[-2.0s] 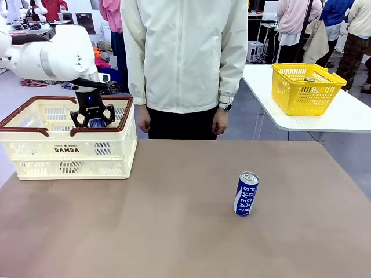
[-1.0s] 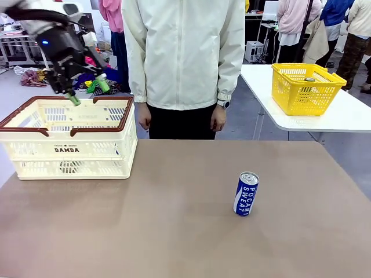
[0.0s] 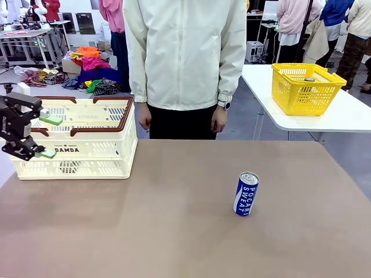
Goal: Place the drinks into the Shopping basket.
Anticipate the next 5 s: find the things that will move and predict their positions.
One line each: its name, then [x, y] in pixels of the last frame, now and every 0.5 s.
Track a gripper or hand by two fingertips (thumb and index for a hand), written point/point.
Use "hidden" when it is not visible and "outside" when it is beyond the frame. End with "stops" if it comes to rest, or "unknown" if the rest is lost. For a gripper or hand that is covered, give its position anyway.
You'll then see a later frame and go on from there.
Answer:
green soda can: [306, 92] [306, 92] [306, 92] [306, 92] [306, 92] [307, 80] [306, 61] [278, 124] [276, 167] [290, 176] [290, 176]
hand on the left: [150, 126]/[147, 131] [150, 127]/[148, 131] [151, 127]/[149, 131] [155, 128]/[152, 132] [169, 131]/[166, 136] [173, 132]/[171, 136] [164, 131]/[161, 135] [153, 127]/[151, 131] [147, 123]/[145, 127] [148, 123]/[146, 127] [158, 127]/[156, 131]
hand on the right: [212, 129]/[214, 132] [213, 129]/[216, 132] [215, 127]/[218, 130] [221, 119]/[224, 122] [261, 92]/[267, 94] [304, 70]/[313, 68] [303, 53]/[313, 50] [272, 109]/[284, 110] [264, 144]/[282, 147] [262, 144]/[284, 146] [225, 129]/[227, 132]
robot's right gripper: outside outside outside outside outside [327, 163]/[299, 150] [298, 177]/[267, 172] [288, 178]/[255, 179] [333, 178]/[296, 169] stops

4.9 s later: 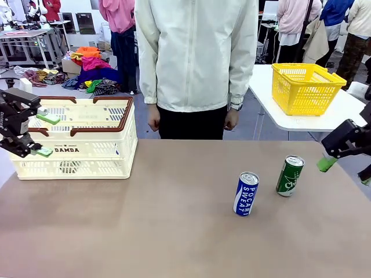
blue Pocari Sweat can: [246, 194] [246, 194] [246, 194] [246, 194] [246, 194] [246, 194] [246, 194] [246, 194] [246, 194] [248, 195] [241, 182]
hand on the left: [158, 127]/[155, 131] [161, 130]/[159, 134] [163, 131]/[161, 135] [152, 124]/[150, 128] [145, 126]/[143, 130] [146, 126]/[144, 130] [146, 127]/[144, 132] [147, 130]/[145, 134] [148, 133]/[146, 137] [149, 132]/[147, 136] outside
hand on the right: [225, 127]/[227, 130] [224, 137]/[228, 139] [230, 134]/[233, 137] [219, 129]/[222, 133] [203, 129]/[207, 133] [209, 131]/[212, 134] [207, 131]/[210, 134] [209, 133]/[212, 136] [212, 135]/[215, 138] [213, 136]/[217, 138] outside
robot's right gripper: [333, 178]/[296, 169] [359, 182]/[321, 169] outside/[339, 167] [367, 180]/[335, 163] [279, 163]/[247, 156] [253, 168]/[223, 164] [258, 175]/[228, 173] [264, 182]/[233, 180] [264, 191]/[234, 190] [259, 194]/[241, 193] [256, 190]/[237, 189]

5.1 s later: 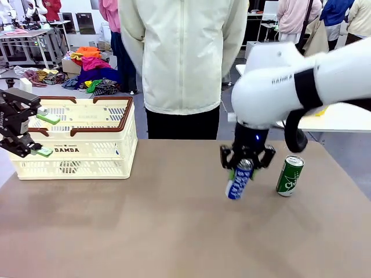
blue Pocari Sweat can: [239, 180] [176, 162] [146, 197] [149, 206] stops
robot's left gripper: [56, 124]/[50, 153] [56, 124]/[50, 153] [56, 124]/[50, 153] [56, 124]/[50, 153] [56, 124]/[50, 153] [56, 124]/[50, 153] [56, 124]/[50, 153] [56, 124]/[50, 153] [59, 122]/[52, 151] [150, 135]/[111, 150] [152, 144]/[114, 143]
robot's right gripper: [252, 183]/[234, 182] [189, 150]/[170, 151] [155, 191]/[138, 198] [161, 194]/[140, 204] [185, 133]/[153, 136] [323, 109]/[300, 80] outside outside outside stops

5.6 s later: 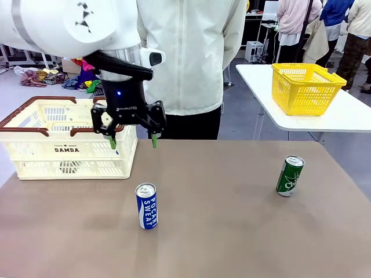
blue Pocari Sweat can: [147, 206] [147, 206] [147, 206] [147, 206] [147, 206] [147, 202] [130, 117] [130, 102] [122, 90] [98, 86] [92, 112]
robot's left gripper: [155, 146]/[117, 146] [161, 174]/[125, 177] [167, 199]/[134, 201] [164, 204]/[132, 207] [162, 205]/[138, 208] [159, 204]/[139, 206] [145, 128]/[123, 130] [143, 96]/[121, 99] [141, 93]/[120, 97] [104, 76]/[86, 81] [101, 112]/[86, 113]

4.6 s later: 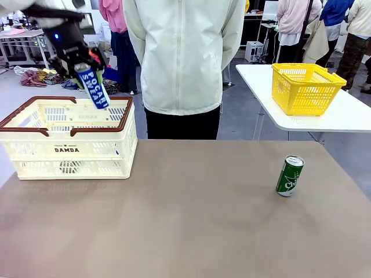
blue Pocari Sweat can: [93, 86] [92, 119] [90, 133] [93, 143] [96, 149] stops
robot's left gripper: [102, 82]/[85, 86] [100, 119]/[86, 120] [96, 135]/[83, 134] [99, 129]/[80, 128] [101, 120]/[78, 118] [100, 66]/[76, 78] [58, 68]/[57, 102] [51, 79]/[54, 113] stops

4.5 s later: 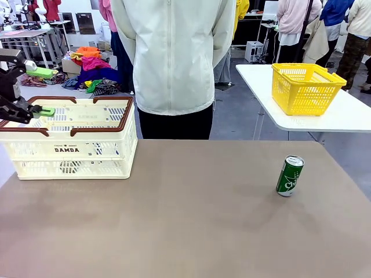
robot's right gripper: outside outside [333, 132]/[309, 107] [344, 140]/[307, 136] [339, 142]/[304, 137] [301, 157]/[273, 155] [301, 159]/[274, 159] [316, 146]/[287, 146] [312, 155]/[283, 155] [305, 169]/[279, 170] [304, 170]/[279, 171]

